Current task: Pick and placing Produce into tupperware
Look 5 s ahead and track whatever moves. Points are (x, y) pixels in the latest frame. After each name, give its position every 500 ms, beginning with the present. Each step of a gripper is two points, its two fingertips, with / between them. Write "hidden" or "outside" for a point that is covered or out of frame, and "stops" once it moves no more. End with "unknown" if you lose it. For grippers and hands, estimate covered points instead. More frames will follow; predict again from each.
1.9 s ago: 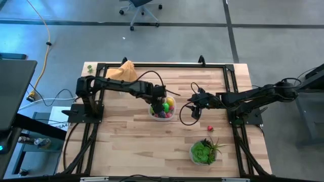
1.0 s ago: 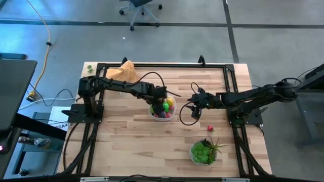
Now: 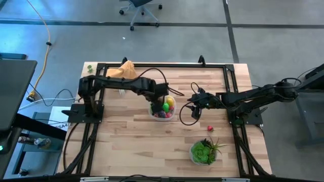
robot's left gripper: (155, 97)/(157, 103) (154, 92)/(153, 96) (156, 93)/(156, 94) (148, 87)/(148, 87) (129, 90)/(129, 90) (124, 94)/(124, 94) (119, 93)/(119, 93) (124, 98)/(124, 98) (127, 100)/(127, 100) stops

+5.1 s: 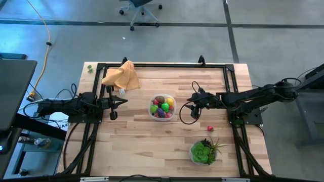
robot's right gripper: (185, 106)/(187, 101) (182, 106)/(184, 102) (179, 99)/(179, 95) (208, 87)/(207, 84) (220, 85)/(220, 85) (216, 89)/(216, 89) (207, 98)/(207, 98) (204, 103)/(204, 103) (204, 103)/(204, 103) (204, 103)/(204, 103) (214, 93)/(215, 91)

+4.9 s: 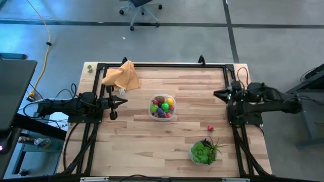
red strawberry: (210, 128) (210, 128) (210, 128) (210, 128) (210, 128) (210, 128) (210, 128) (210, 128) (210, 128) hidden (172, 93)
robot's right gripper: (213, 94)/(213, 93) (218, 102)/(221, 102) (214, 111)/(217, 110) (210, 117)/(216, 114) (210, 129)/(215, 127) (208, 130)/(213, 128) (206, 130)/(212, 128) (207, 130)/(212, 128) (205, 128)/(208, 126) (193, 106)/(195, 104) (175, 92)/(176, 89)

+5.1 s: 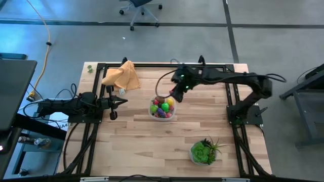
red strawberry: (172, 93) hidden hidden hidden hidden (168, 111) stops
robot's right gripper: (171, 95)/(173, 92) (171, 107)/(172, 104) (169, 111)/(169, 108) (169, 113)/(169, 110) (170, 114)/(170, 109) (170, 104)/(170, 99) (171, 69)/(173, 65) (184, 52)/(185, 50) (191, 52)/(191, 52) (197, 57)/(197, 57) (204, 64)/(204, 64)

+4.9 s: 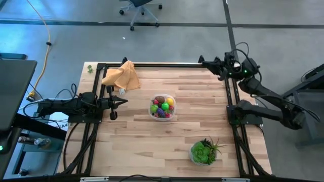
robot's right gripper: (203, 62)/(203, 62) (208, 70)/(208, 70) (210, 79)/(210, 79) (211, 89)/(211, 89) (207, 97)/(207, 97) (210, 99)/(210, 99) (212, 98)/(212, 98) (206, 101)/(206, 101) (204, 100)/(204, 100) stops

